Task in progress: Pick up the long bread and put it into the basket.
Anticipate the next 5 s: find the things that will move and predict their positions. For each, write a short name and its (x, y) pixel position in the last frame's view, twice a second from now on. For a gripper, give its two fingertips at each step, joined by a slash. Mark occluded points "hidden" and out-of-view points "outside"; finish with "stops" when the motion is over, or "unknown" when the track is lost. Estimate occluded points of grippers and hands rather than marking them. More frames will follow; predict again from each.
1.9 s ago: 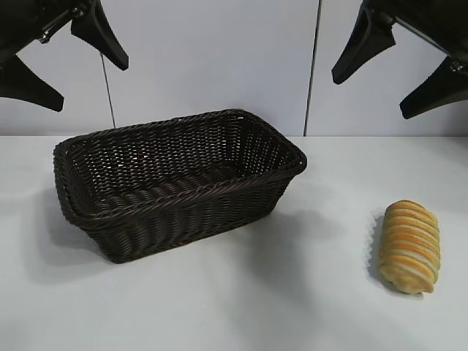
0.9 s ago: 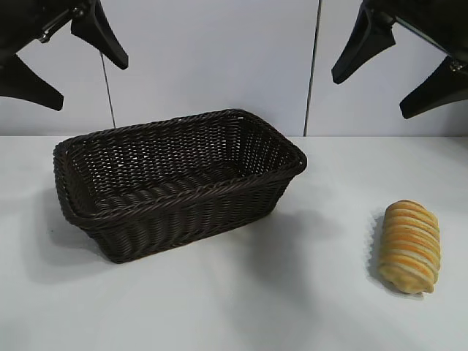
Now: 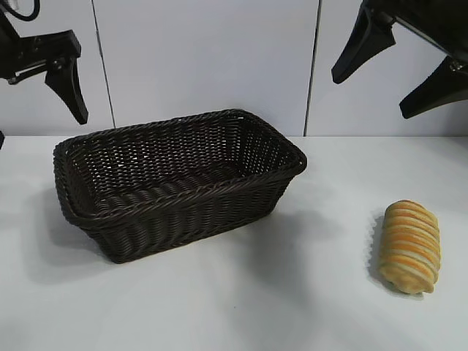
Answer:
dark wicker basket: (178, 184) (178, 184) (180, 186) (190, 179) (207, 139) (220, 167) (218, 182) (216, 187) stops
left gripper: (0, 145)/(84, 122) (26, 212)/(105, 187) (51, 218)/(111, 197) (82, 194)/(96, 191) (100, 145)/(113, 142) (117, 167)/(130, 164) (113, 176)/(138, 169) (75, 148)/(136, 129) (0, 91)/(49, 78) outside outside

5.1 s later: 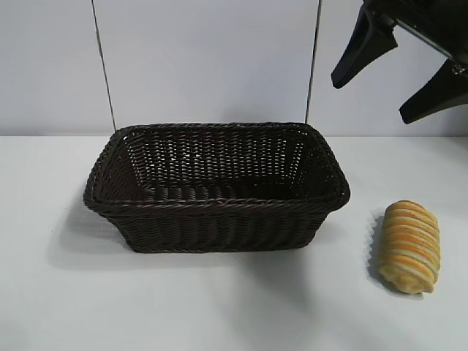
long striped bread: (409, 247) (409, 247) (409, 247) (409, 247) (409, 247) (409, 247) (409, 247) (411, 239) (420, 196) (409, 148) (329, 127)
right gripper: (335, 86)/(403, 121) (335, 86)/(403, 120) (343, 93)/(408, 126) (376, 121)/(429, 152) (410, 149)/(451, 177) (432, 177)/(467, 203) (412, 206)/(466, 229) (398, 221)/(462, 239) (416, 182)/(452, 190) (409, 136)/(429, 138) (330, 116)/(347, 116)

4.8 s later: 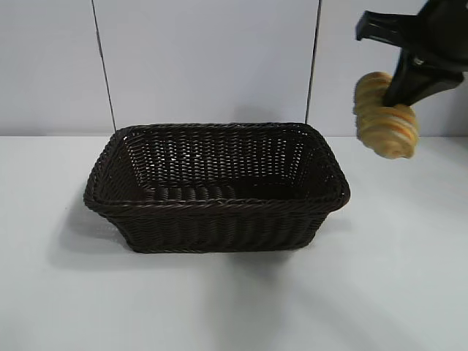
long striped bread: (385, 116) (245, 145) (233, 195) stops
right gripper: (385, 104)/(405, 105) (246, 135)/(261, 133) (221, 167)/(249, 169) (213, 113)/(275, 121) (286, 87)/(359, 94) (393, 85)/(444, 90) outside outside outside outside outside

